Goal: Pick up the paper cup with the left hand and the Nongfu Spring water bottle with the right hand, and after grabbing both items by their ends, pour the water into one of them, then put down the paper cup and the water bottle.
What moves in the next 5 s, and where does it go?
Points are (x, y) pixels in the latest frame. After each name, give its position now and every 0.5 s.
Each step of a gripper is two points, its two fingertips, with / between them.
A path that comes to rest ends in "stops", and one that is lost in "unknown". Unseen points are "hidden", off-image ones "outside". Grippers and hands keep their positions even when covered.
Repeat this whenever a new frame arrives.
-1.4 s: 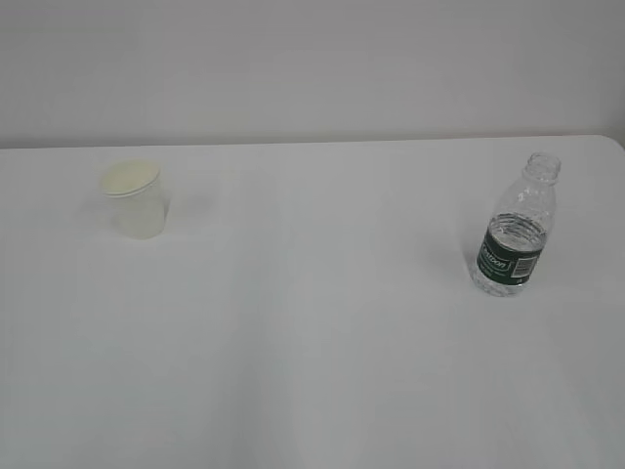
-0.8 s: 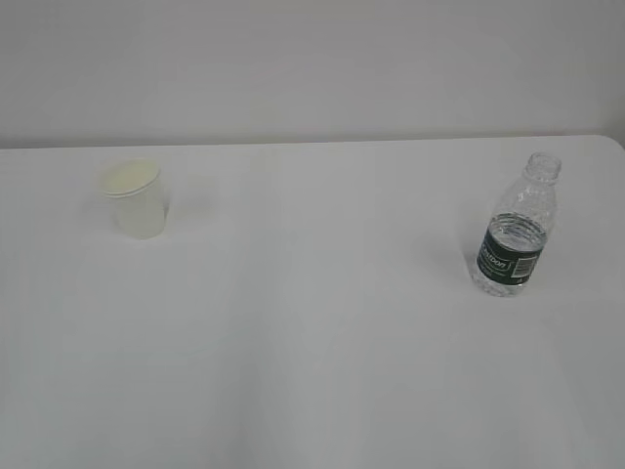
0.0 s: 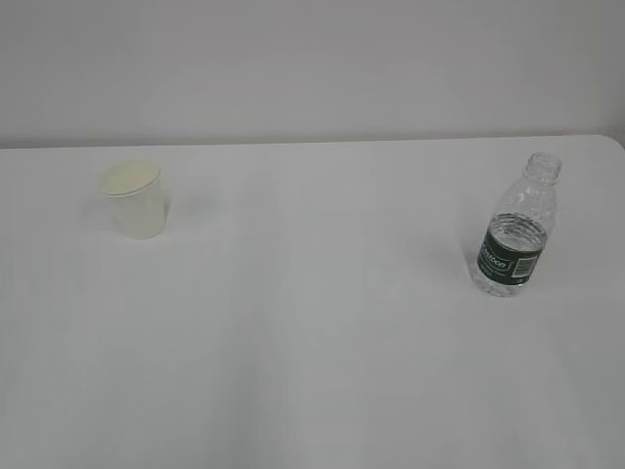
robot's right gripper: outside outside outside outside outside outside outside (568, 177)/outside (581, 298)/outside (575, 299)/outside (529, 322)/(580, 311)

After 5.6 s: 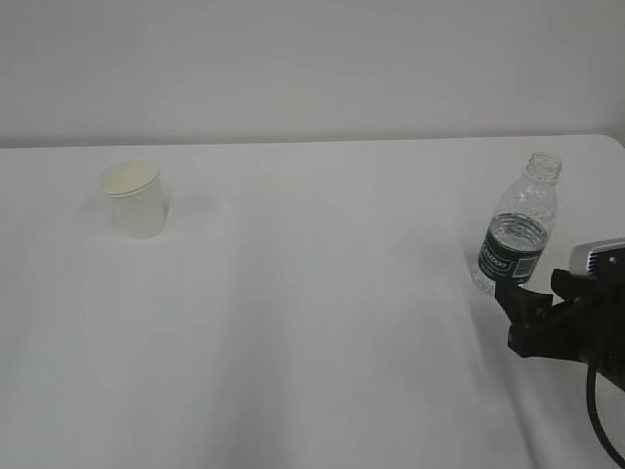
clear water bottle with green label: (517, 229) (513, 225) (510, 221) (504, 214) (498, 207) (493, 200) (488, 196) stops
robot's right gripper: (500, 292)/(547, 282) (488, 274)/(533, 265) (483, 263)/(528, 256) (477, 252)/(522, 245) (472, 242)/(516, 236) (468, 232)/(511, 225) (472, 231)/(508, 226) (459, 246)/(509, 238) (454, 232)/(503, 225) (448, 219)/(496, 212) (452, 219)/(486, 214)

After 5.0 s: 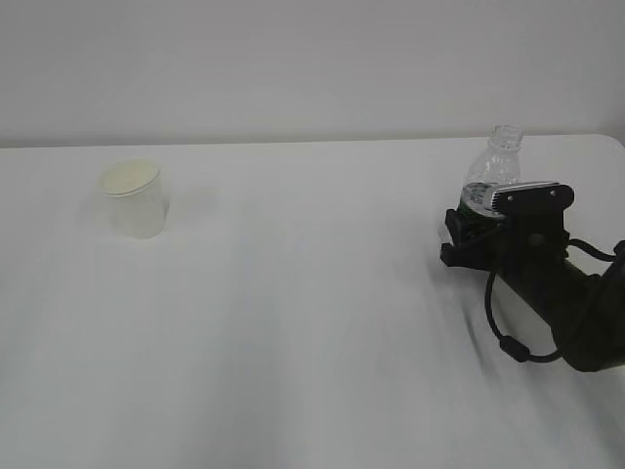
clear water bottle with green label: (486, 195) (517, 187) (550, 218) (550, 261) (546, 261) (549, 257) stops
robot's left gripper: outside outside outside outside outside outside outside outside/(2, 198) outside/(6, 235) (4, 268)/(53, 281) (15, 284)/(63, 298)
robot's right gripper: (451, 220)/(485, 215) (476, 218)/(514, 209) (500, 253)/(541, 241) (495, 303)/(535, 290) (488, 308)/(526, 293) (493, 293)/(532, 278) stops

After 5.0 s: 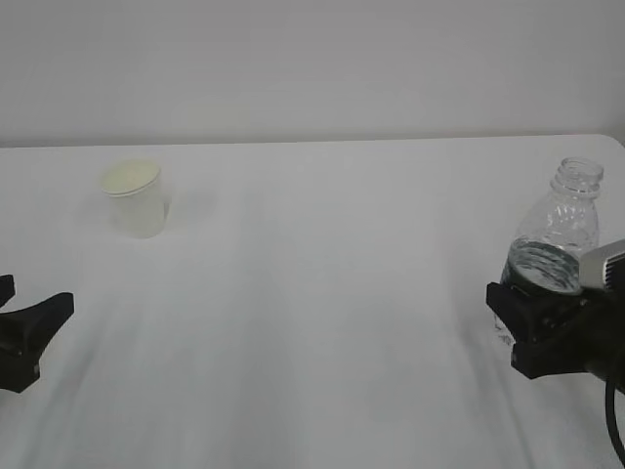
robot's left gripper: (15, 284)/(63, 298) (13, 285)/(60, 296) outside/(57, 290) (16, 254)/(77, 263) (34, 242)/(91, 249) (47, 242)/(102, 249) (66, 248)/(116, 255) (76, 243)/(124, 250) (91, 223)/(136, 228) (104, 219)/(147, 225) (101, 211)/(145, 215)

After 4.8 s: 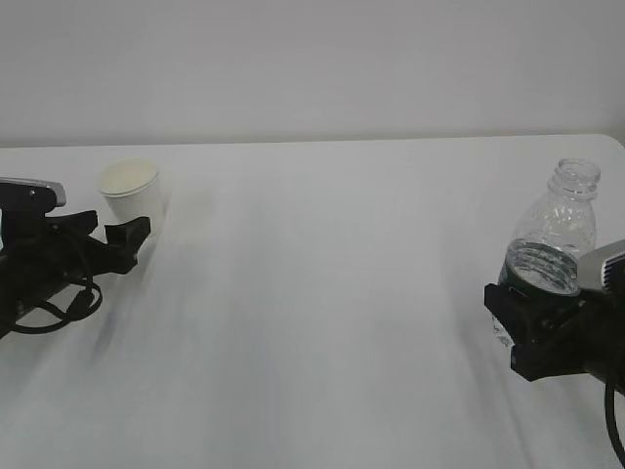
white paper cup: (135, 199) (135, 199) (135, 199) (138, 196) (138, 196) (140, 198) (146, 206) (150, 212) (154, 208) (170, 196) (192, 209)
robot's left gripper: (101, 218)/(144, 223) (106, 201)/(149, 206) (116, 210)/(157, 216) (123, 206)/(163, 211) (130, 199)/(168, 204) (134, 196)/(172, 200) (147, 199)/(180, 206) (149, 217)/(181, 225) (155, 215)/(182, 223) (177, 200)/(202, 214) (208, 211)/(225, 230)

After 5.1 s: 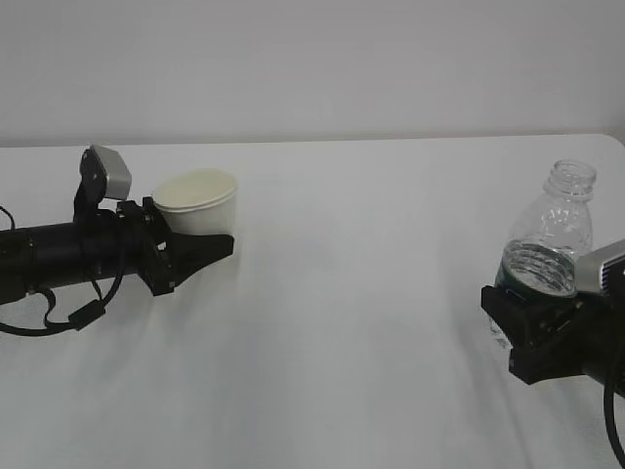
white paper cup: (197, 215) (260, 249) (321, 277) (331, 281) (331, 280) (332, 281) (331, 276) (330, 272) (330, 272) (335, 277) (336, 278)
clear water bottle with green label: (541, 259) (539, 259) (537, 261) (525, 244) (506, 216) (486, 204) (461, 192) (442, 189) (437, 186) (435, 178) (431, 168)
robot's left gripper: (214, 221)/(229, 241) (281, 258)/(292, 286) (341, 288)/(353, 324) (343, 287)/(355, 323) (344, 287)/(355, 324) (344, 286)/(355, 324) (343, 281)/(355, 318) (341, 276)/(354, 312) (341, 276)/(354, 312) (346, 280)/(359, 317) (348, 282)/(361, 319)
robot's right gripper: (484, 297)/(522, 282) (484, 298)/(522, 281) (484, 299)/(522, 280) (474, 288)/(510, 264) (456, 255)/(491, 230) (445, 243)/(476, 216) (429, 232)/(456, 200) (419, 230)/(441, 193) (418, 224)/(440, 185) (415, 214)/(436, 174) (411, 204)/(431, 163)

